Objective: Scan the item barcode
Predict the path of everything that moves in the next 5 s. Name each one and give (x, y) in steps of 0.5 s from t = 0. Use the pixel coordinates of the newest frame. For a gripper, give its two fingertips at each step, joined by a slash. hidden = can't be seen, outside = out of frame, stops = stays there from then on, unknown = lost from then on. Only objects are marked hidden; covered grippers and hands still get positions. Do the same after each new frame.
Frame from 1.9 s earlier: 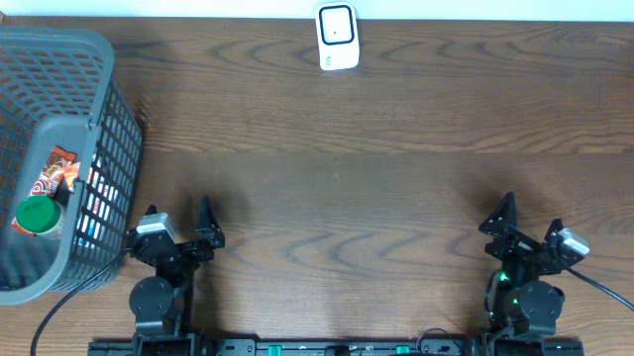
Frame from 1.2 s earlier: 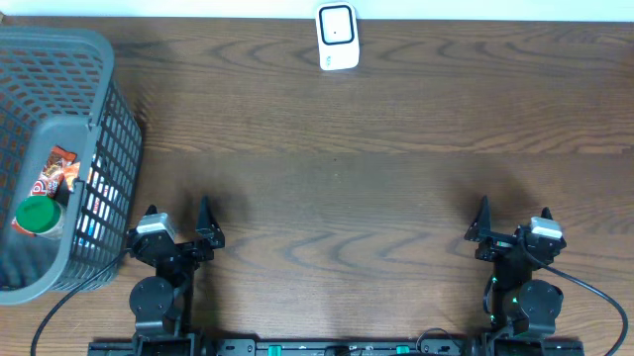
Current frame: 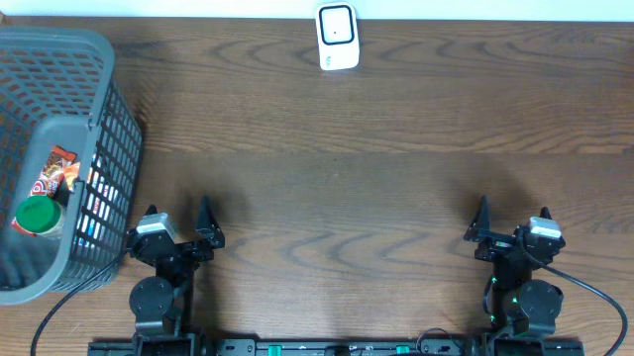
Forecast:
robot's left gripper: (155, 207)/(204, 199) (155, 207)/(204, 199) (155, 207)/(204, 199) (155, 207)/(204, 199) (163, 205)/(212, 200) (194, 176)/(243, 189) (200, 144)/(247, 149) (54, 104)/(119, 77) outside outside/(9, 185) (5, 241)/(19, 189)

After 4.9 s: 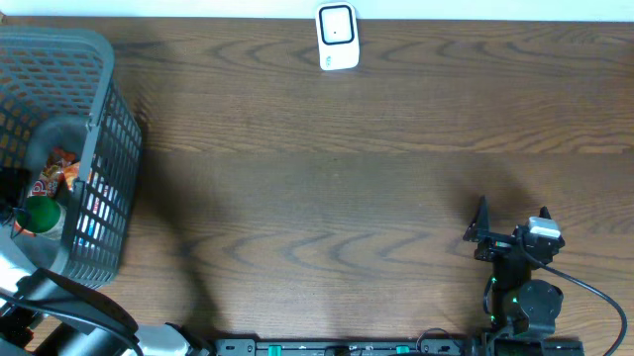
small jar with green lid: (41, 217) (43, 220) (46, 225) (44, 224) (2, 114) (188, 148) (292, 165) (310, 171) stops
robot's left gripper: (5, 242)/(19, 190) (28, 249)/(43, 201) (39, 245)/(50, 213) (37, 241)/(47, 208) outside/(1, 59) (218, 142)/(248, 117) (274, 172)/(297, 149) (291, 178)/(323, 169) (284, 138)/(333, 137) (19, 134)/(71, 82) (9, 184)/(41, 134)

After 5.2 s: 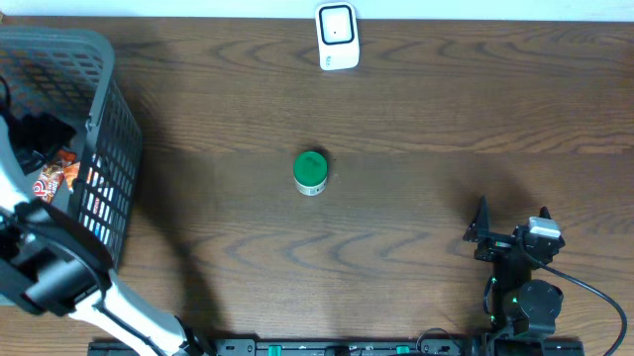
small orange and white packet: (78, 177) (78, 177) (79, 178) (80, 180) hidden (162, 66) (381, 155) (385, 182) (373, 196) stops
robot's left gripper: (29, 188)/(66, 148) (58, 192)/(97, 162) (69, 192)/(109, 164) (81, 193)/(106, 176) (2, 129)/(34, 105) (197, 87)/(236, 88) (363, 157)/(383, 186) (369, 176)/(382, 202) (347, 165)/(365, 206) (196, 36)/(263, 81) outside/(20, 95)

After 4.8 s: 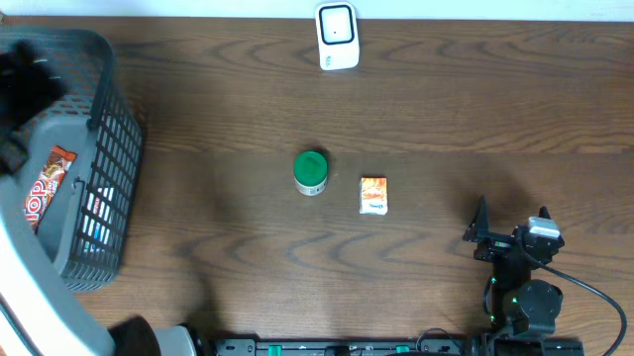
white and green box: (97, 217) (97, 217) (98, 217) (101, 218) (102, 220) (101, 223) (101, 227) (105, 230) (104, 235) (101, 238) (101, 239)
grey plastic basket: (59, 163) (59, 163) (61, 163) (64, 164) (65, 164) (65, 164) (67, 165) (72, 168) stops
red TOP candy bar: (44, 191) (44, 191) hidden hidden hidden hidden hidden (64, 189) stops
robot's left gripper: outside/(41, 71) (8, 151)/(58, 113) (60, 187)/(105, 159) (79, 207)/(122, 182) (77, 219)/(121, 195) (90, 216)/(114, 203) (77, 224)/(121, 200) (90, 239)/(136, 215) (91, 235)/(124, 215) (65, 251)/(99, 213) (81, 265)/(115, 226)

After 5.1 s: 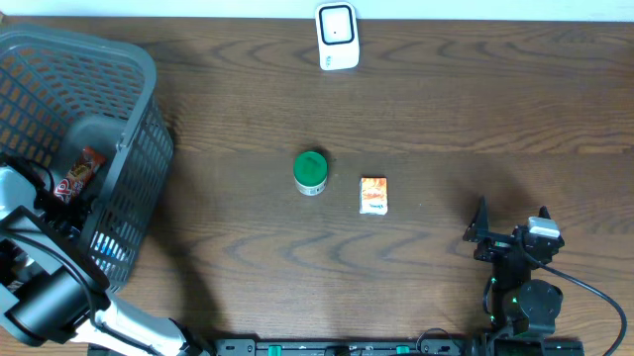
white and green box: (101, 239) (82, 225) (62, 211) (50, 129) (252, 138) (317, 122) (321, 117) stops
robot's left gripper: (83, 265)/(117, 226) (93, 255)/(112, 233) (67, 233)/(87, 212) (6, 127)/(26, 103) (212, 78)/(234, 71) (317, 113)/(344, 122) (295, 109)/(326, 118) (112, 85)/(151, 74) (199, 73)/(232, 68) (279, 87)/(322, 91) (291, 109)/(334, 108)

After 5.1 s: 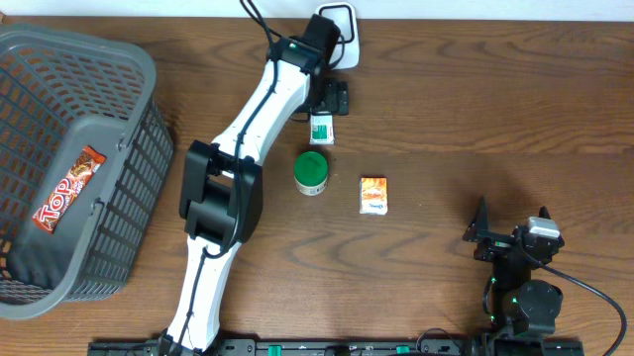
small jar with green lid: (310, 173) (310, 173) (310, 173) (310, 173) (310, 173) (310, 173) (311, 173) (313, 173) (323, 174) (332, 175) (338, 176)
white and green box: (321, 117) (321, 117) (322, 117) (305, 117) (276, 115) (254, 119) (262, 148) (269, 171) (271, 171) stops
robot's left gripper: (296, 109)/(339, 108) (301, 124)/(342, 122) (308, 123)/(338, 122) (312, 125)/(331, 124) (278, 120)/(296, 117) (240, 131)/(259, 128) (246, 154)/(265, 153) (261, 181)/(288, 184) (229, 142)/(279, 142) (63, 98)/(127, 67) (5, 180)/(37, 127)

